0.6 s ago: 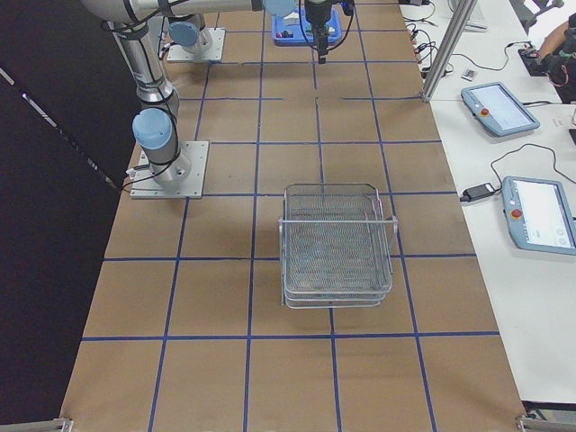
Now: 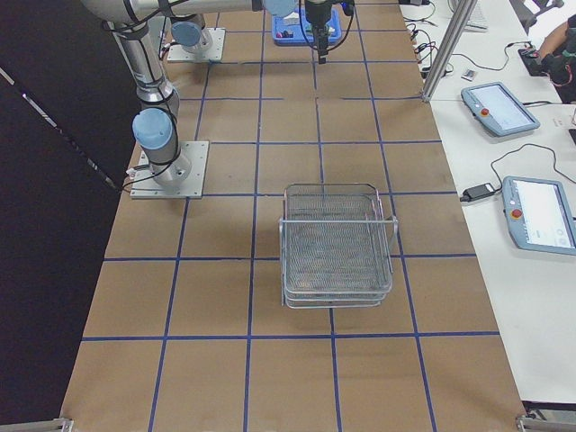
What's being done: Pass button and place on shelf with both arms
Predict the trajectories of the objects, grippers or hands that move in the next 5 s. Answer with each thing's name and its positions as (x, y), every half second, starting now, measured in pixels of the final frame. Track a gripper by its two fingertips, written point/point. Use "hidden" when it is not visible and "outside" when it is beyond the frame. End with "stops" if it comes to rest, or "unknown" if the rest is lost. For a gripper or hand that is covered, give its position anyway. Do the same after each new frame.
right black gripper: (322, 63)/(322, 59) (323, 64)/(323, 60) (323, 65)/(323, 61) (324, 67)/(324, 63) (325, 83)/(325, 78) (327, 99)/(327, 94) (326, 108)/(327, 103) (319, 94)/(322, 91) (312, 79)/(317, 78) (307, 66)/(314, 66) (304, 57)/(315, 57)

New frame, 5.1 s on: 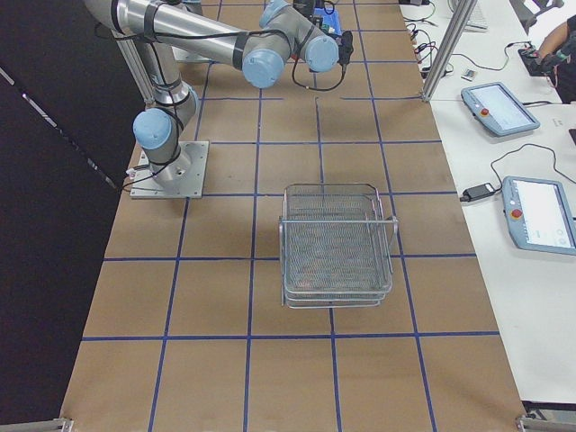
red push button: hidden hidden hidden hidden hidden hidden hidden hidden (312, 100) (323, 145) (322, 176)
right black gripper: (304, 56)/(315, 56) (303, 58)/(313, 58) (301, 60)/(312, 60) (300, 61)/(310, 61) (300, 59)/(310, 59) (300, 57)/(309, 57) (301, 55)/(308, 55) (304, 76)/(311, 76) (309, 102)/(316, 102) (320, 146)/(325, 143) (319, 178)/(323, 173)
left black gripper: (301, 44)/(308, 44) (301, 47)/(308, 47) (301, 49)/(308, 49) (301, 51)/(308, 51) (301, 51)/(308, 51) (300, 50)/(310, 50) (296, 48)/(315, 48) (296, 31)/(316, 31) (296, 17)/(317, 17) outside outside

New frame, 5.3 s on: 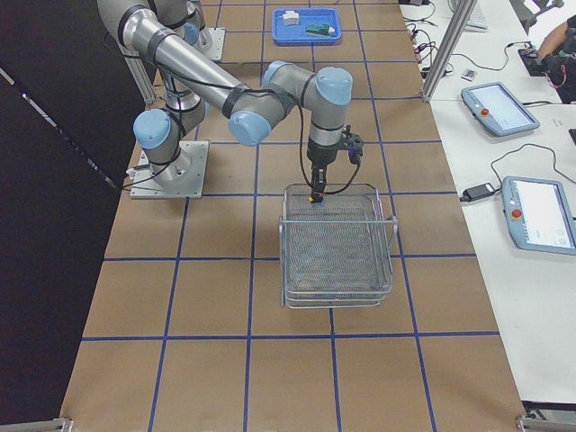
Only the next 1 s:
right black gripper: (316, 197)/(319, 192) (327, 168)/(331, 161) (339, 138)/(344, 131)

